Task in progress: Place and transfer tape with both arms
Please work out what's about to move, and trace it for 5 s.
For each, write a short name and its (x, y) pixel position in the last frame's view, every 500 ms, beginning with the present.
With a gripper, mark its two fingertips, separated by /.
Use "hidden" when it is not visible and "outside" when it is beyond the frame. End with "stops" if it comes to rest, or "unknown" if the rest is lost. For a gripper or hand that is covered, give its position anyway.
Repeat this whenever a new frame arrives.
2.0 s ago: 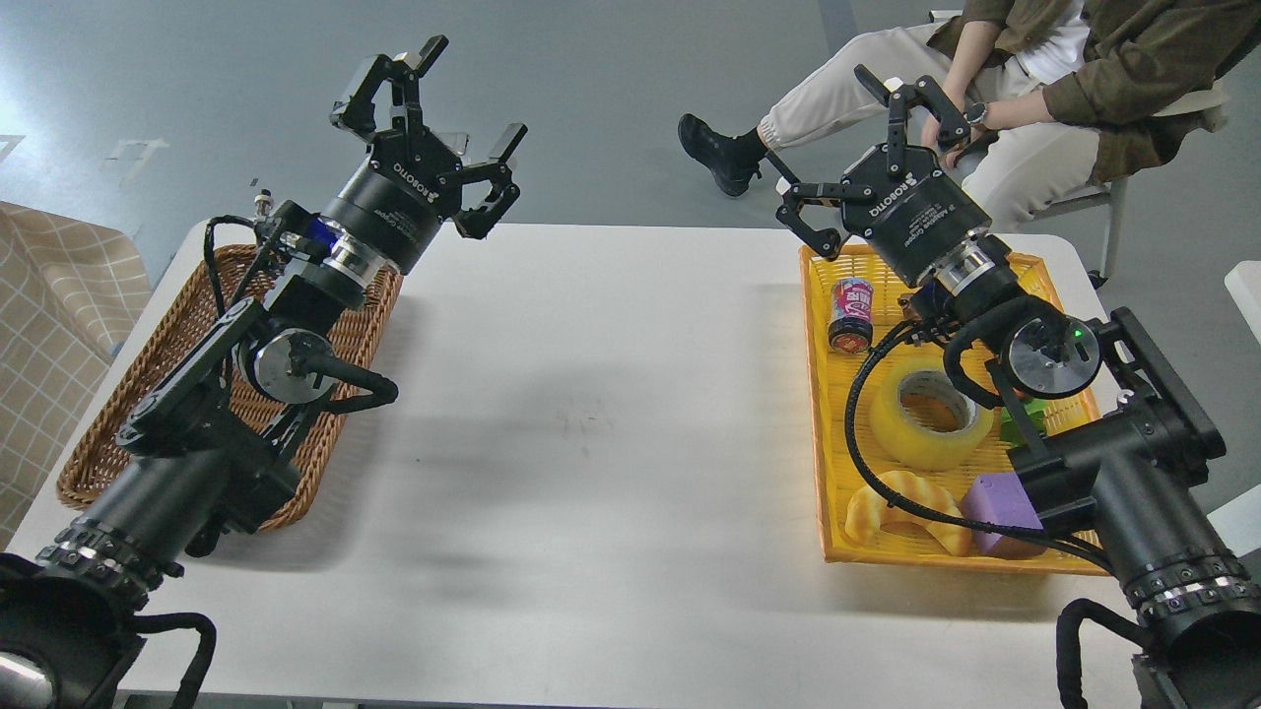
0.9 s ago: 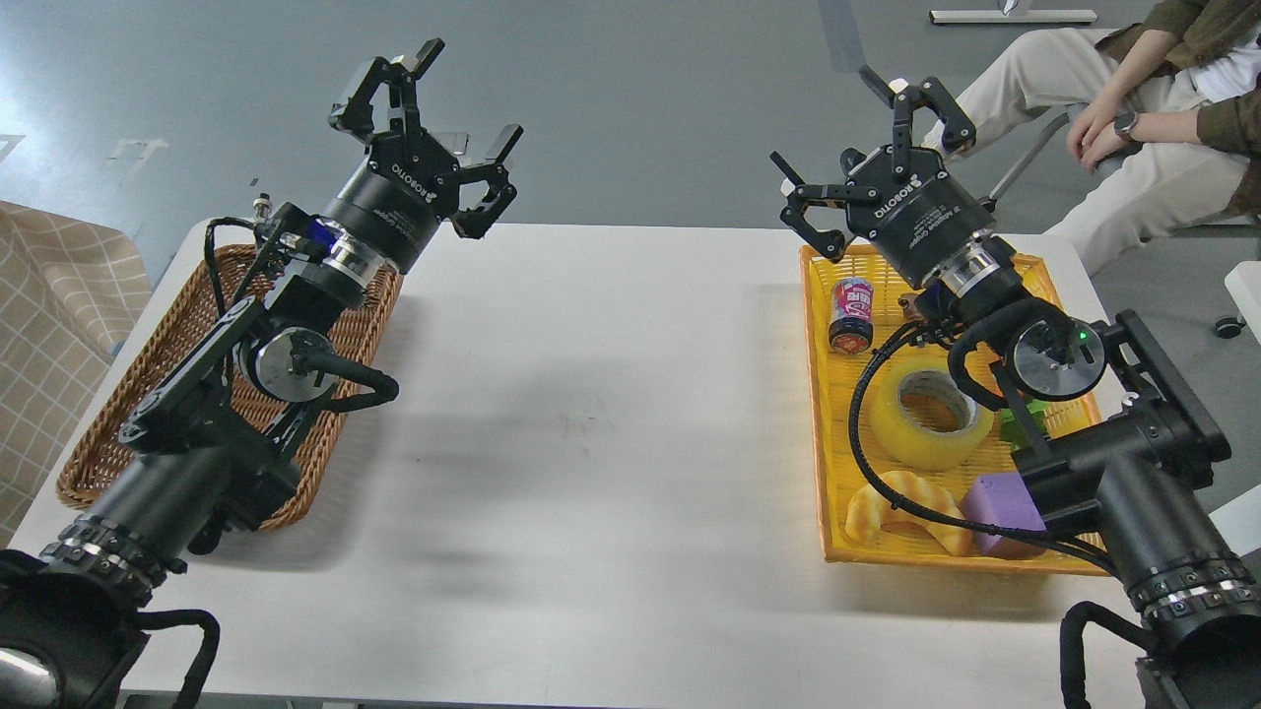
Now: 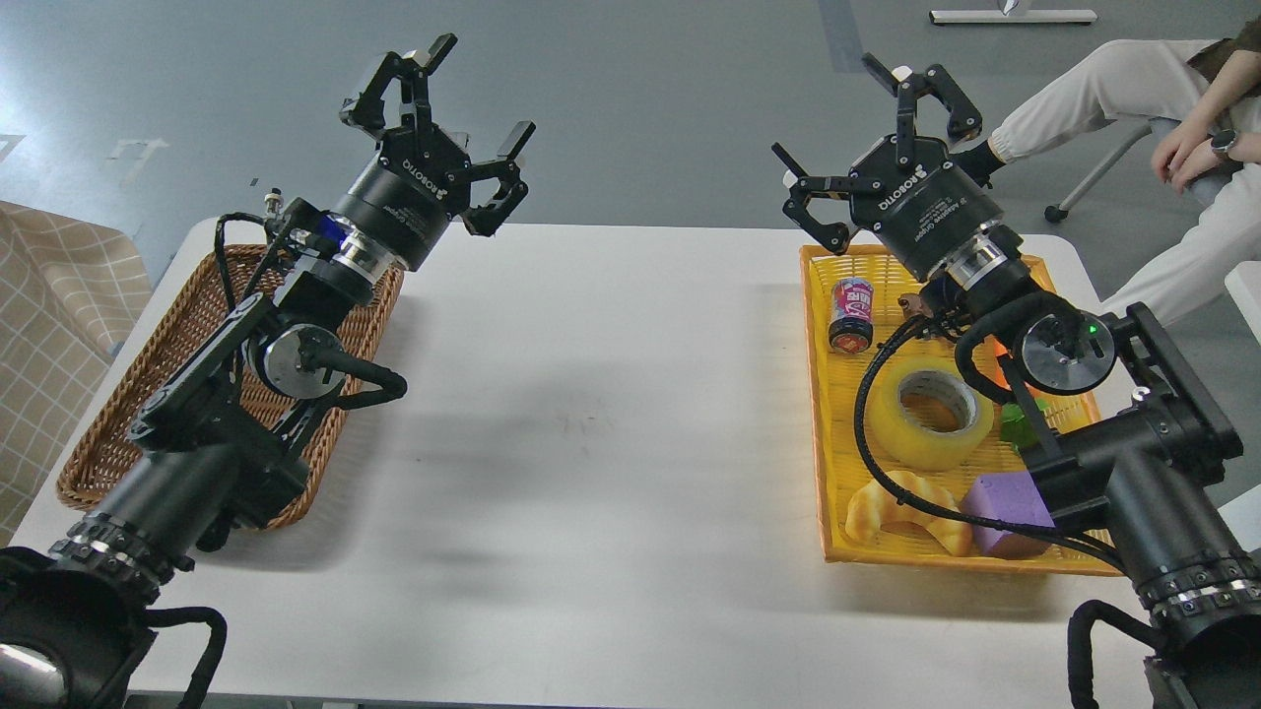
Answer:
robot's right gripper: (868, 58)/(784, 138) (893, 57)/(808, 137) (894, 117)/(844, 211) (866, 169)/(884, 244) (884, 221)/(934, 267) (959, 226)/(1021, 262) (975, 312)/(1052, 323) (955, 363)/(1032, 361) (943, 381)/(1014, 375) (946, 393)/(980, 389) (969, 398)/(969, 398)

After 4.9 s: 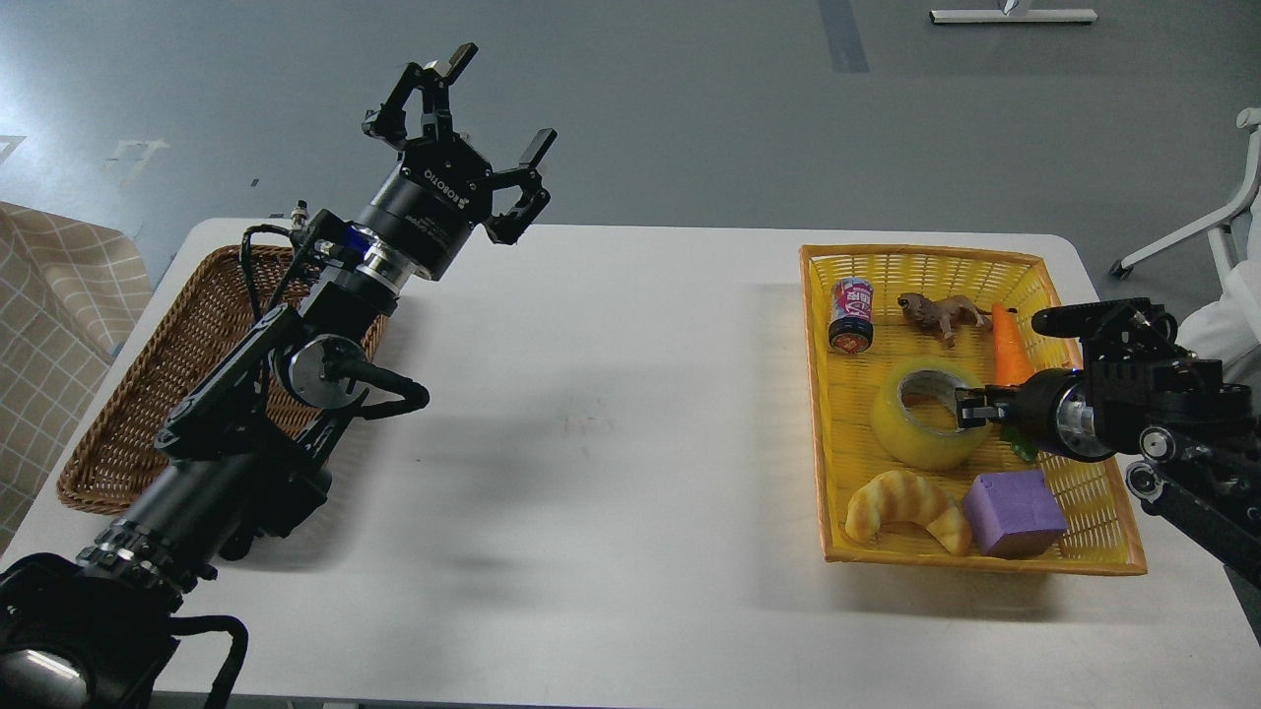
yellow tape roll: (932, 414) (908, 333) (871, 254) (756, 291) (671, 352) (625, 396) (638, 406) (644, 415) stops
robot's right gripper: (969, 398)/(969, 398) (963, 356)/(963, 356) (897, 230)/(897, 230) (722, 280)/(722, 280) (661, 344)/(661, 344) (656, 374)/(656, 374) (670, 380)/(670, 380) (651, 403)/(701, 381) (641, 370)/(711, 346) (731, 221)/(803, 228) (873, 122)/(915, 178)

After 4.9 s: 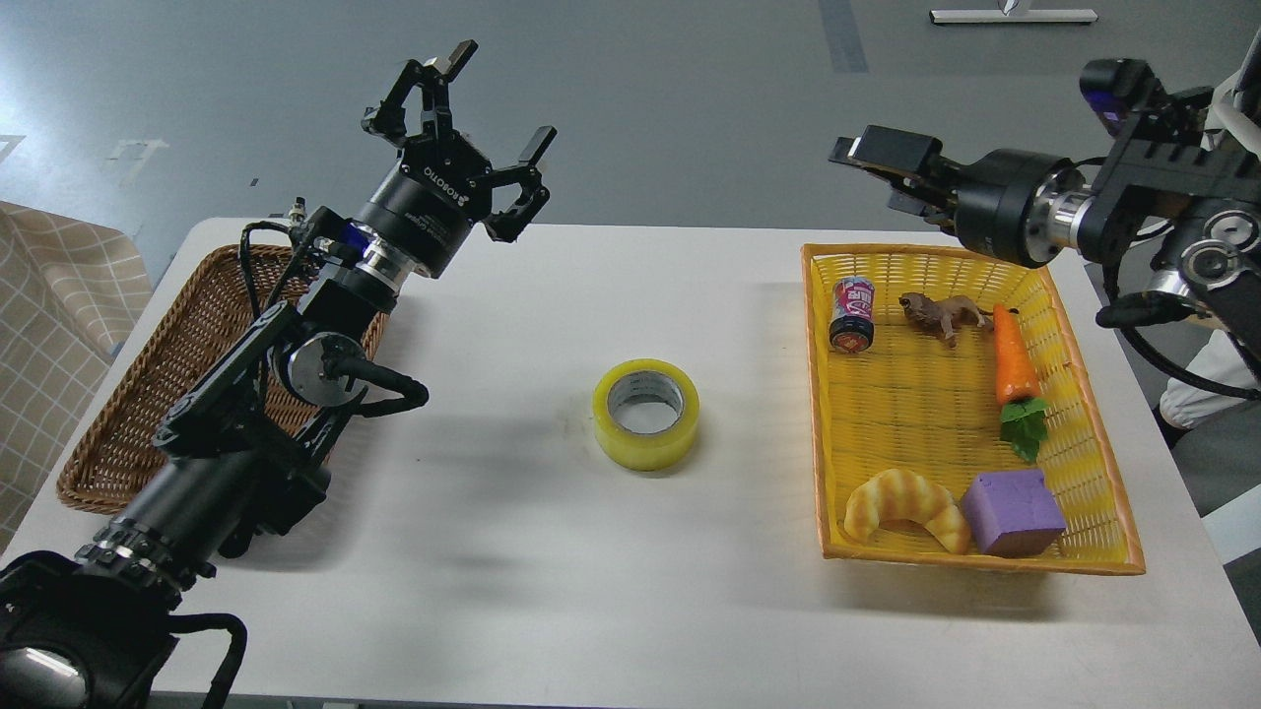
robot's left gripper: (468, 47)/(542, 124) (466, 45)/(540, 123) (465, 45)/(539, 123) (444, 37)/(517, 117) (476, 45)/(533, 129) (553, 74)/(556, 144) (613, 217)/(562, 224) (605, 319)/(549, 276) (634, 331)/(573, 289) (672, 362)/(611, 319) (666, 398)/(607, 356)
robot's right gripper: (846, 142)/(895, 191) (970, 61)/(961, 152) outside/(990, 102) (978, 0)/(883, 92) (954, 9)/(856, 94) (990, 49)/(888, 123) (1029, 114)/(928, 174) (1041, 147)/(941, 203) (1051, 166)/(951, 218) stops

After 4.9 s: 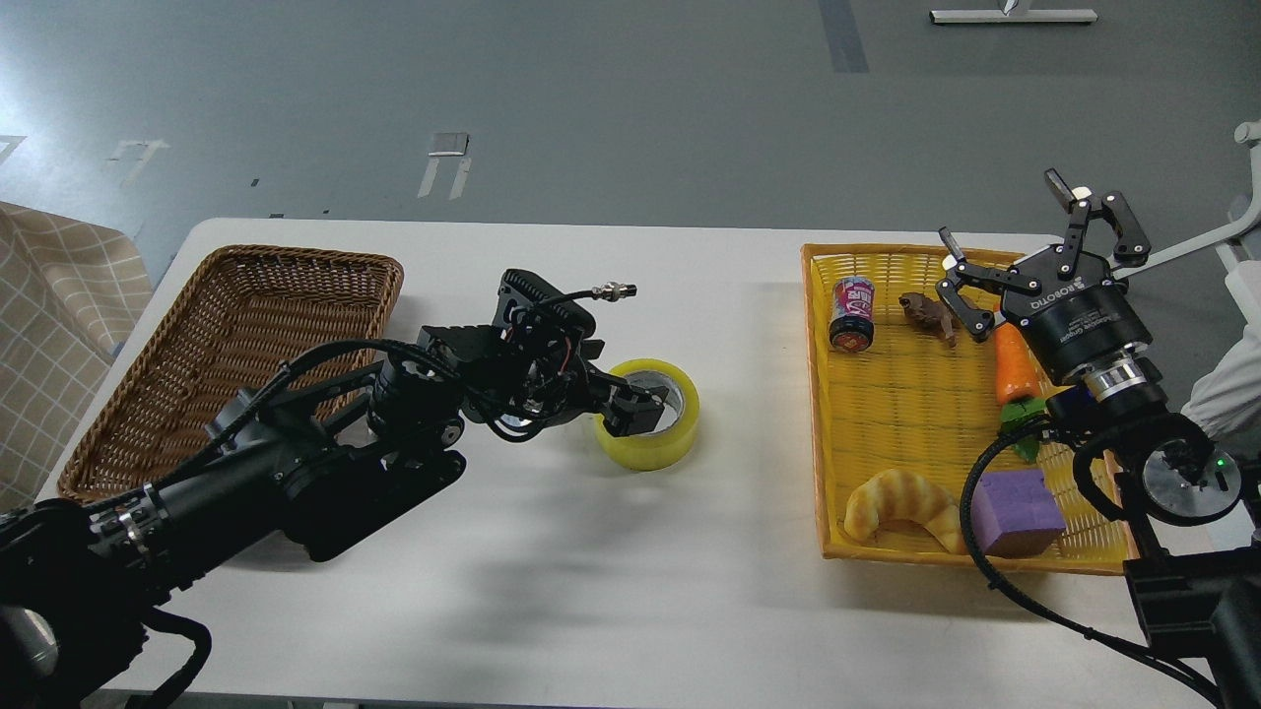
yellow tape roll: (646, 414) (646, 414) (646, 414) (640, 412) (570, 276) (391, 229) (275, 277) (264, 338) (257, 375) (255, 387) (261, 392)
robot's left gripper: (665, 395)/(605, 353) (646, 398)/(588, 360) (635, 393)/(604, 374) (618, 381)/(618, 381) (531, 227)/(531, 227) (317, 154)/(317, 154) (226, 272)/(226, 272) (226, 334)/(226, 334) (215, 356)/(215, 356) (215, 368)/(215, 368) (250, 372)/(180, 363)

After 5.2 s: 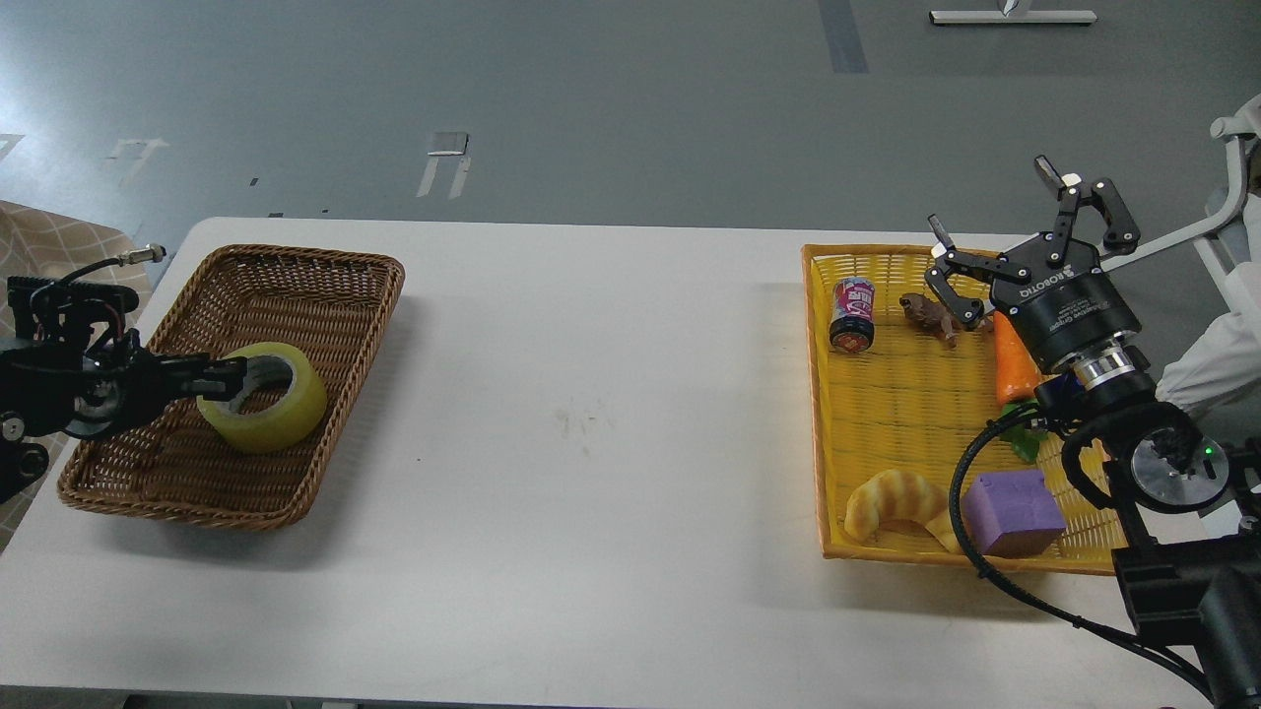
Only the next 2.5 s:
robot's left gripper: (254, 365)/(185, 360) (291, 198)/(229, 221) outside/(445, 55) outside outside/(482, 26) outside/(484, 25)
robot's right gripper: (1042, 159)/(942, 211) (1043, 156)/(943, 209) (1052, 87)/(947, 147) (1002, 12)/(905, 90) (977, 12)/(886, 93) (968, 2)/(877, 88)

